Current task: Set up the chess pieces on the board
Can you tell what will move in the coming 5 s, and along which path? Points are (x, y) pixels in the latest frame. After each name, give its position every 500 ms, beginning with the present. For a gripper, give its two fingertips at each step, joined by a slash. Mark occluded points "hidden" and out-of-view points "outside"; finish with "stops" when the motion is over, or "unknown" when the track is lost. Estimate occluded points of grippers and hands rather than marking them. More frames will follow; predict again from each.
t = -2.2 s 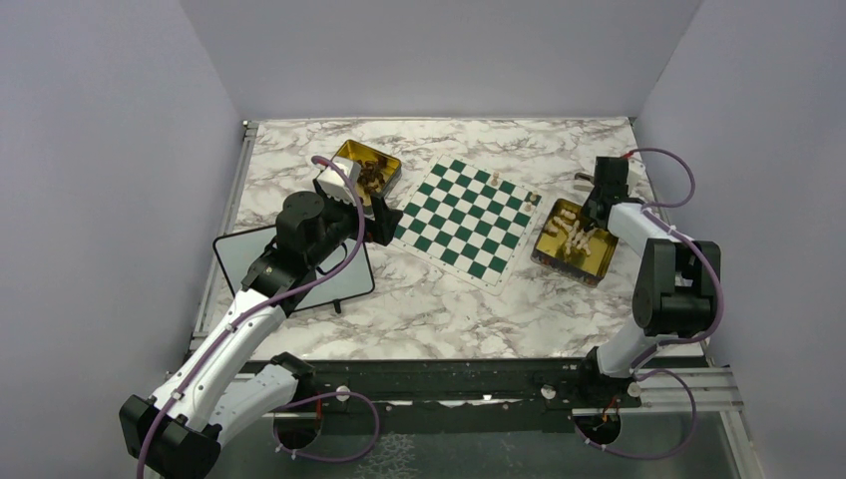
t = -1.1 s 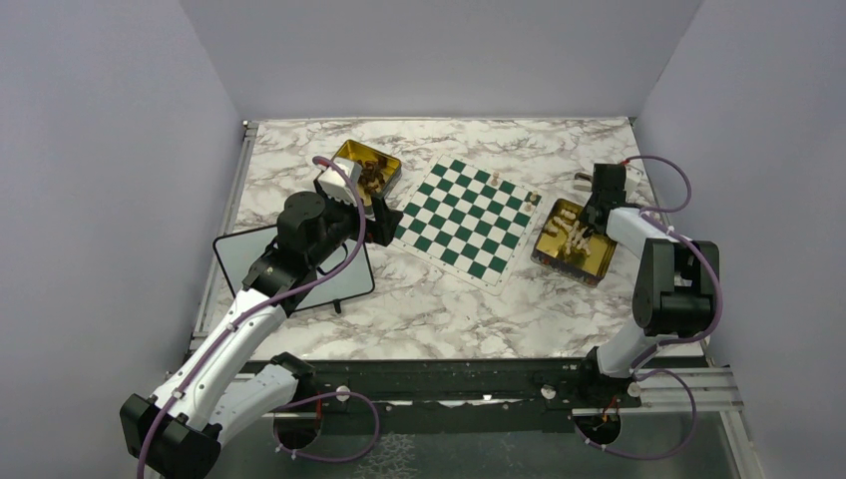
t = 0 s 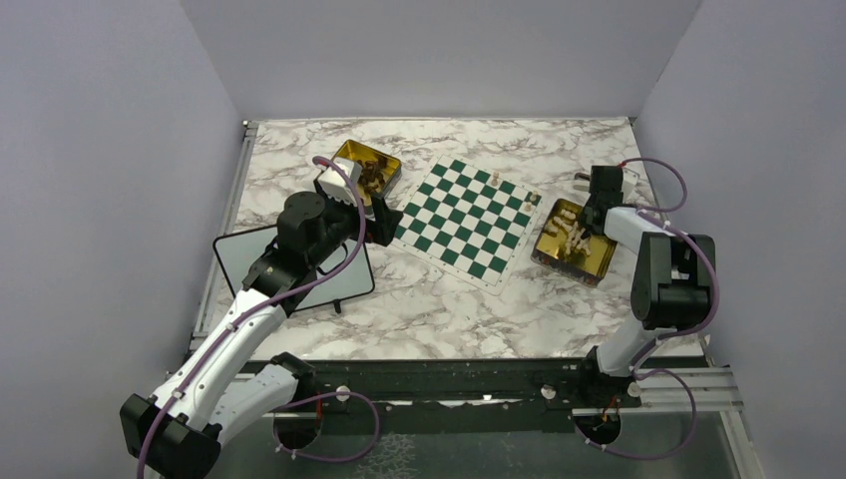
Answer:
robot's right gripper: (591, 223)/(594, 225) (594, 219)/(597, 221) (588, 215)/(591, 217) (551, 190)/(554, 191) (512, 193)/(516, 193) (512, 196)/(515, 196) (511, 191)/(515, 192) (511, 197)/(515, 198) stops

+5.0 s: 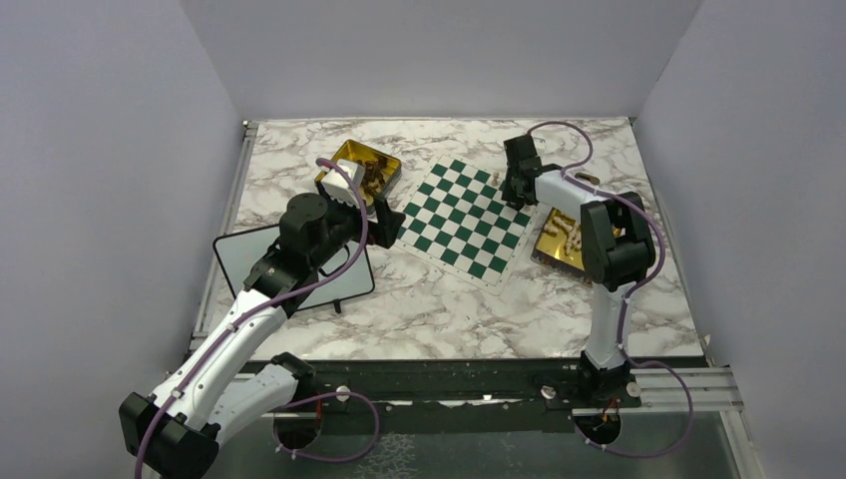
robot's right gripper: (510, 198)/(519, 200) (514, 190)/(526, 192) (548, 194)/(559, 197) (571, 210)/(581, 213) (563, 221)/(574, 223) (563, 219)/(573, 221) (561, 224)/(571, 225) (560, 225)/(570, 227) (562, 227)/(569, 228) (566, 227)/(571, 227) (577, 214)/(582, 214)

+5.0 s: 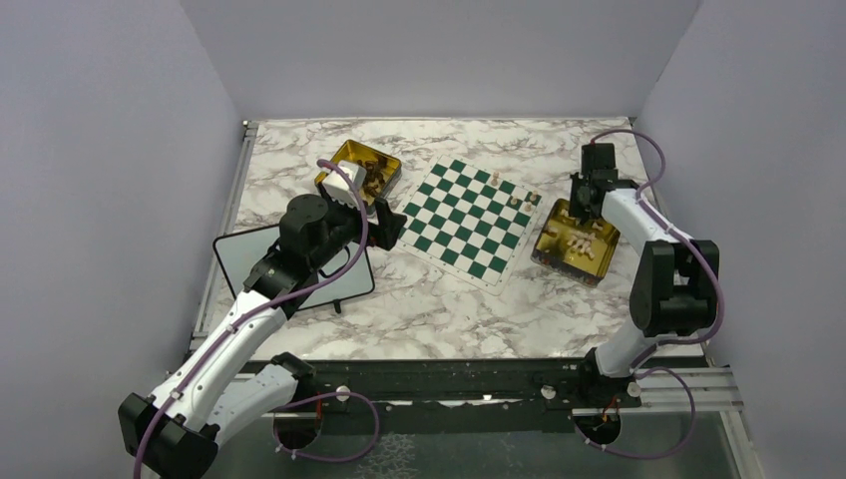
tall light wooden chess piece: (574, 220) (571, 214) (512, 193) (486, 195) hidden hidden hidden hidden hidden hidden hidden
robot's left gripper: (370, 202)/(406, 216) (375, 206)/(409, 218) (399, 197)/(427, 203) (439, 190)/(457, 191) (451, 195)/(464, 195) (467, 196)/(475, 196) (474, 198)/(474, 198) (463, 171)/(464, 171) (473, 153)/(474, 153) (478, 158)/(479, 158) (481, 160)/(482, 160)
robot's right gripper: (577, 214)/(582, 214) (574, 202)/(579, 203) (512, 197)/(516, 196) (477, 201)/(480, 197) (471, 203)/(474, 199) (468, 205)/(471, 201) (468, 209)/(475, 202) (478, 233)/(507, 219) (500, 245)/(534, 246) (514, 245)/(551, 250) (514, 248)/(551, 251)

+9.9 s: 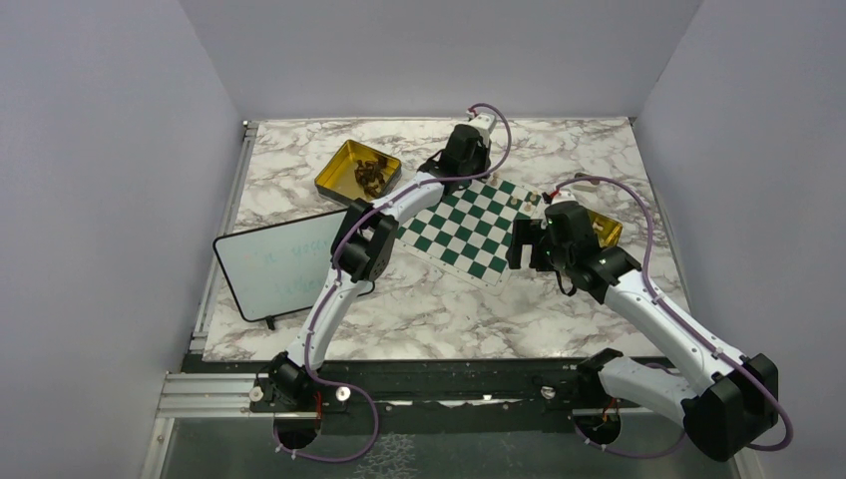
robot's left gripper: (486, 162)/(486, 162) (486, 163)/(486, 163) (487, 163)/(487, 163) (486, 161)/(486, 161) (486, 160)/(486, 160) (485, 160)/(485, 160) (484, 161)/(486, 161) (481, 159)/(490, 163) (474, 154)/(494, 161) (450, 139)/(484, 147) (399, 199)/(434, 210)
robot's right gripper: (509, 254)/(547, 254) (509, 254)/(547, 254) (509, 254)/(547, 254) (509, 254)/(547, 254) (509, 254)/(547, 254) (510, 254)/(547, 254) (510, 254)/(547, 254) (510, 254)/(547, 254) (509, 251)/(547, 252) (507, 234)/(545, 240) (534, 206)/(560, 214)

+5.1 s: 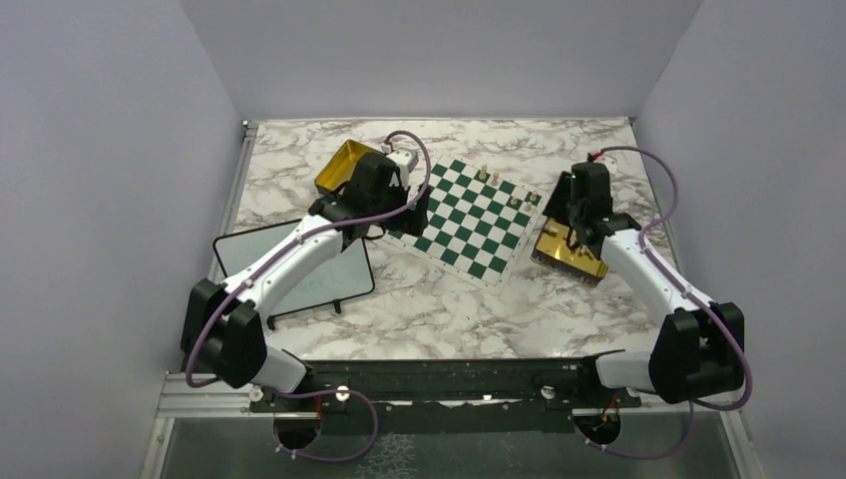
robot's right gripper: (551, 204)/(570, 212) (570, 207)/(580, 214) (567, 222)/(574, 230) (562, 226)/(565, 236) (557, 224)/(558, 235) (558, 227)/(559, 232) (573, 217)/(575, 220) (572, 213)/(574, 215) (565, 211)/(567, 212) (559, 220)/(562, 221) (566, 227)/(574, 230)

